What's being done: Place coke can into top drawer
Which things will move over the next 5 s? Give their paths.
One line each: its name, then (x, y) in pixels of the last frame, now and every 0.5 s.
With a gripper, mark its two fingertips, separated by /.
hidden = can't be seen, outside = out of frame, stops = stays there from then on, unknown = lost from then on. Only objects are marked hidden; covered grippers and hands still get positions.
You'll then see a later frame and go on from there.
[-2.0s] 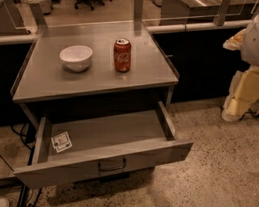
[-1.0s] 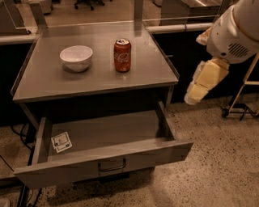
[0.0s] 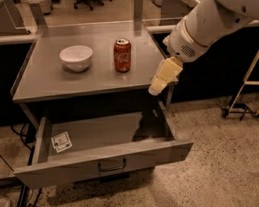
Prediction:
robot gripper with yellow fingers: (153, 92)/(164, 41) (147, 90)/(160, 44) (142, 87)/(156, 44) (138, 84)/(153, 44) (134, 82)/(149, 44) (130, 78)/(145, 42) (127, 70)/(142, 37) (123, 68)/(138, 36) (120, 70)/(134, 39) (118, 72)/(133, 41) (120, 69)/(130, 47)

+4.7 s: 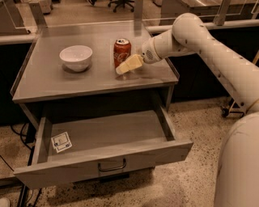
red coke can: (122, 55) (122, 55) (120, 55) (120, 55) (123, 53) (126, 51) (128, 52) (130, 52) (129, 51) (130, 54) (135, 66)
robot gripper with yellow fingers: (119, 72)/(133, 41) (120, 67)/(128, 49) (122, 65)/(126, 55) (122, 65)/(126, 55) (125, 64)/(129, 53) (128, 63)/(132, 52) (131, 64)/(135, 53) (133, 66)/(136, 54) (132, 65)/(136, 53) (133, 68)/(137, 56) (137, 79)/(141, 67)

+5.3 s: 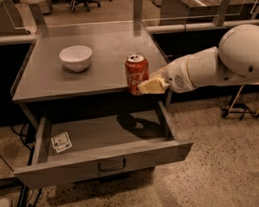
red coke can: (137, 75) (136, 82) (130, 104) (129, 108) (127, 113) (125, 117) (122, 119) (120, 119) (118, 119) (115, 119) (114, 119)
robot gripper with yellow fingers: (140, 88)/(144, 76) (138, 95)/(142, 83) (132, 117)/(136, 105) (130, 121)/(135, 110) (128, 125)/(133, 114) (125, 129)/(131, 118) (122, 131)/(127, 120) (120, 130)/(125, 120) (118, 129)/(123, 119) (116, 128)/(121, 119) (115, 129)/(120, 120)

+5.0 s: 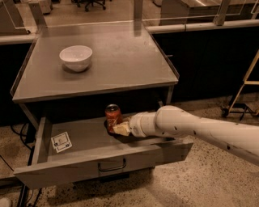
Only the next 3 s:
red coke can: (114, 119) (113, 122) (113, 123) (113, 123) (113, 123) (113, 123) (112, 125)
robot gripper with yellow fingers: (115, 129)/(120, 120) (114, 131)/(119, 122) (113, 132)/(119, 123) (113, 133)/(119, 123) (113, 133)/(119, 123) (111, 135)/(119, 121) (106, 143)/(120, 114)

